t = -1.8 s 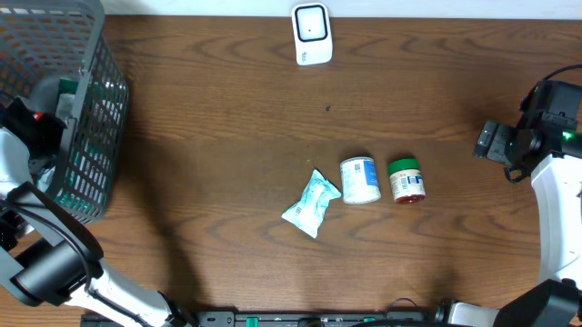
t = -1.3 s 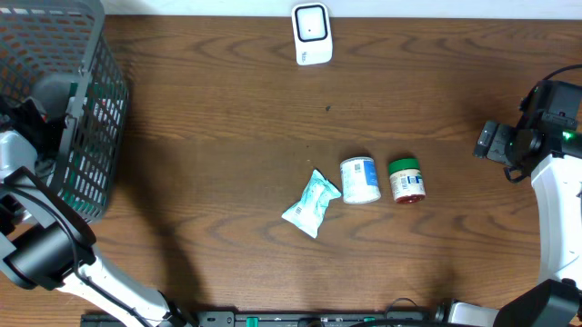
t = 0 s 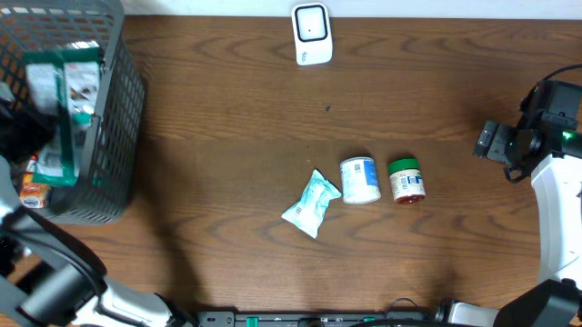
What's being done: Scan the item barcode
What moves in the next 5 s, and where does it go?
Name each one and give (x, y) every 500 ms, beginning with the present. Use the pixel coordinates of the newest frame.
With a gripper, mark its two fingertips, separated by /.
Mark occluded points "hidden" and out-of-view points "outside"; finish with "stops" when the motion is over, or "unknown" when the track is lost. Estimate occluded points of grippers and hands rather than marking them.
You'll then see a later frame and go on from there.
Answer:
green 3M gloves packet: (61, 114) (69, 97) (84, 87) (100, 79) (175, 119) (219, 151) (237, 168) (251, 178) (250, 176) (253, 173) (256, 171)
robot's left gripper: (58, 121)/(59, 120) (5, 96)/(6, 95) outside (79, 102)/(81, 101) (159, 134)/(161, 133) (215, 148)/(216, 148) (230, 161)/(232, 160) (241, 173)/(243, 173) (239, 169)/(240, 168) (240, 167)/(242, 166) (232, 171)/(251, 167)

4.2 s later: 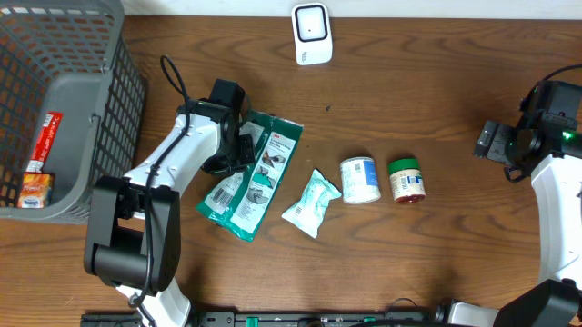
robot's left gripper: (238, 168)/(240, 168) (241, 164)/(243, 163) (225, 171)/(253, 164) (179, 128)/(212, 115) (160, 153)/(197, 141) (135, 152)/(169, 133) (97, 78)/(134, 57) (90, 73)/(127, 52) (40, 90)/(75, 63) (0, 115)/(30, 82) outside/(22, 114)

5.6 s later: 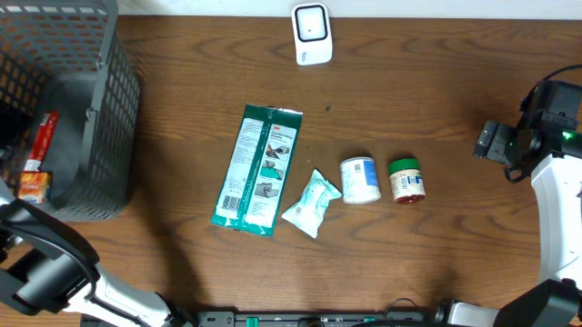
small orange box: (35, 187) (31, 185) (31, 185) hidden (42, 179) (42, 180) (44, 183) (49, 178) (92, 97) (186, 130) (280, 162)
robot's left gripper: (5, 157)/(27, 124) (9, 157)/(43, 135) (14, 173)/(51, 153) (43, 190)/(68, 174) (55, 147)/(76, 128) (24, 164)/(50, 138) (31, 194)/(53, 168) (45, 176)/(48, 172) (106, 116)/(111, 113) (261, 149)/(266, 149) (242, 115)/(277, 113)

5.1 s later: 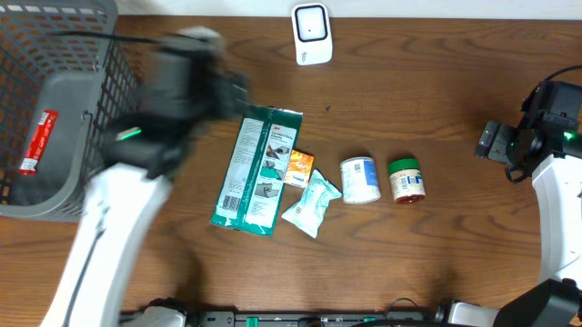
red stick sachet: (38, 142) hidden hidden (39, 141) (29, 130) (16, 117) (40, 114) (212, 151) (264, 170) (268, 173) (268, 173)
robot's left gripper: (199, 83)/(237, 77) outside/(19, 65) (29, 129)/(68, 124) (35, 141)/(73, 139) (39, 142)/(71, 138) (60, 135)/(62, 135) outside (222, 141)/(223, 141) (249, 167)/(278, 163) (172, 132)/(207, 115) (161, 133)/(196, 114)

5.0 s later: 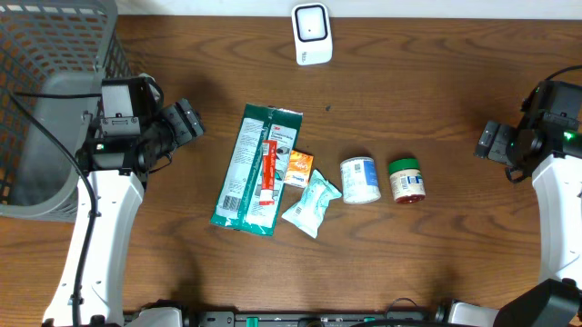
robot's right gripper: (487, 143)/(535, 161) (487, 143)/(535, 161) (487, 143)/(535, 161) (487, 143)/(535, 161) (487, 143)/(535, 161) (487, 143)/(535, 161) (487, 143)/(535, 161) (487, 143)/(535, 161) (487, 143)/(535, 161) (491, 131)/(539, 149) (479, 133)/(483, 135)

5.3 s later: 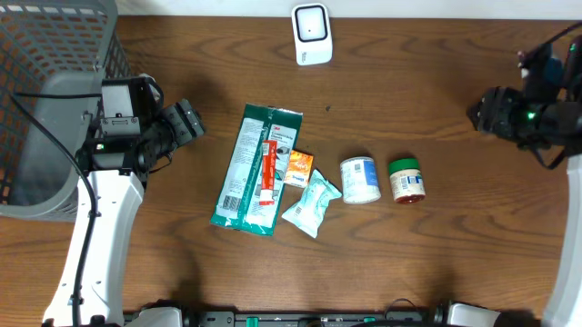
green-lidded jar: (406, 181) (406, 181) (405, 181) (406, 177) (409, 157) (412, 126) (414, 125) (416, 132) (417, 139) stops
robot's right gripper: (469, 110)/(497, 119) (415, 165)/(452, 170) (394, 172)/(423, 176) (394, 167)/(420, 169) (397, 163)/(419, 165) (403, 101)/(427, 103) (404, 129)/(429, 131) (399, 142)/(433, 145) (400, 140)/(445, 143) (441, 101)/(494, 109) (404, 123)/(439, 140)

